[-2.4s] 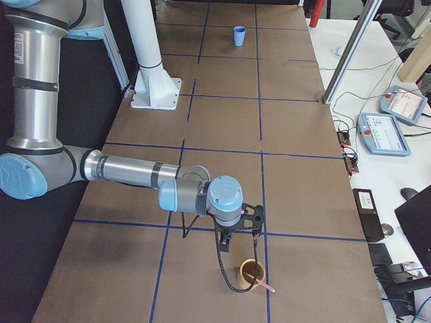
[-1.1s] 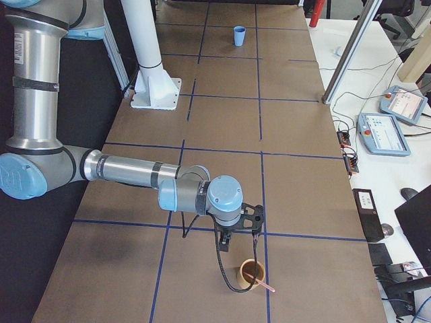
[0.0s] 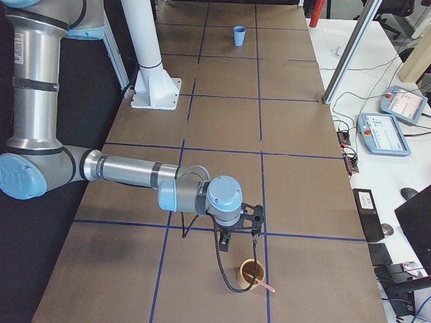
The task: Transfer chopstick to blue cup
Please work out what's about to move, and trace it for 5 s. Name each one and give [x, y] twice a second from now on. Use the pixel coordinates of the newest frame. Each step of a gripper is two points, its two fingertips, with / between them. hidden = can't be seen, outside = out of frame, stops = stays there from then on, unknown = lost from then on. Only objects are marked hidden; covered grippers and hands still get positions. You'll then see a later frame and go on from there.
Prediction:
blue cup: [239, 36] [239, 36] [239, 36] [239, 36] [239, 36] [238, 36] [235, 44] [231, 52] [230, 65] [231, 83] [232, 89]
robot's left gripper: outside/[240, 5] [241, 12]/[240, 17] [240, 20]/[240, 26] [241, 25]/[240, 31] [239, 29]/[238, 34] [238, 33]/[238, 33] [237, 26]/[237, 27] [232, 37]/[232, 37] [227, 65]/[228, 65] [229, 81]/[229, 82] [230, 85]/[230, 86]
robot's right gripper: [230, 218]/[226, 244] [230, 218]/[226, 243] [230, 218]/[226, 243] [230, 218]/[226, 243] [230, 217]/[226, 243] [230, 216]/[227, 241] [232, 212]/[228, 237] [232, 210]/[228, 236] [234, 205]/[232, 230] [234, 203]/[231, 228] [233, 202]/[230, 227]

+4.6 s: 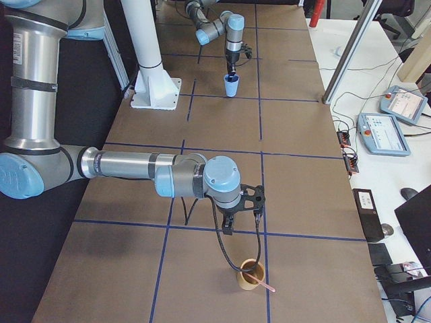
robot's left gripper: [229, 82]/[229, 83] [230, 85]/[230, 86] [231, 80]/[232, 86] [235, 70]/[238, 77] [241, 52]/[245, 57] [244, 32]/[246, 38] [246, 20]/[248, 26] [247, 18]/[249, 24] stops
robot's right gripper: [233, 202]/[231, 227] [233, 202]/[230, 227] [233, 201]/[231, 226] [233, 201]/[230, 226] [229, 216]/[224, 242] [245, 237]/[240, 265] [257, 259]/[251, 289] [261, 268]/[254, 297] [263, 268]/[255, 297] [269, 268]/[262, 296] [273, 270]/[266, 298]

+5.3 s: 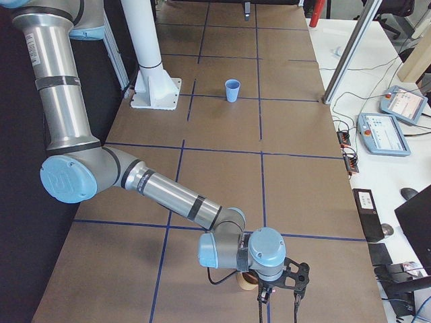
pink chopstick: [259, 282] [261, 276] [264, 270] [268, 229] [274, 158] [264, 125] [254, 93] [244, 63] [243, 65] [241, 69] [241, 78]
robot's left gripper: [244, 16]/[246, 22] [244, 16]/[246, 22] [243, 16]/[245, 22] [243, 15]/[245, 21] [243, 16]/[244, 22] [248, 9]/[246, 16] outside/[247, 7] stops
robot's right gripper: [273, 272]/[266, 298] [276, 278]/[275, 281] [284, 270]/[283, 273] [285, 238]/[284, 241] [290, 148]/[289, 150] [282, 87]/[281, 89] [266, 55]/[266, 57] [251, 54]/[251, 56] [249, 57]/[249, 58] [245, 61]/[245, 62] [243, 53]/[243, 63]

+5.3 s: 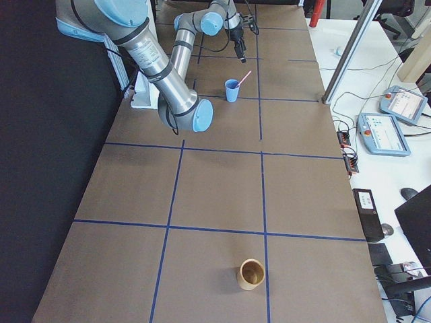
robot's left gripper: outside/[246, 4] outside outside outside stops
robot's right gripper: [244, 52]/[244, 63] [250, 71]/[253, 83] [254, 114]/[261, 129] [250, 159]/[256, 179] [244, 183]/[248, 205] [239, 194]/[241, 217] [234, 207]/[234, 230] [227, 216]/[225, 241] [229, 214]/[226, 239] [235, 217]/[232, 242] [236, 218]/[232, 243]

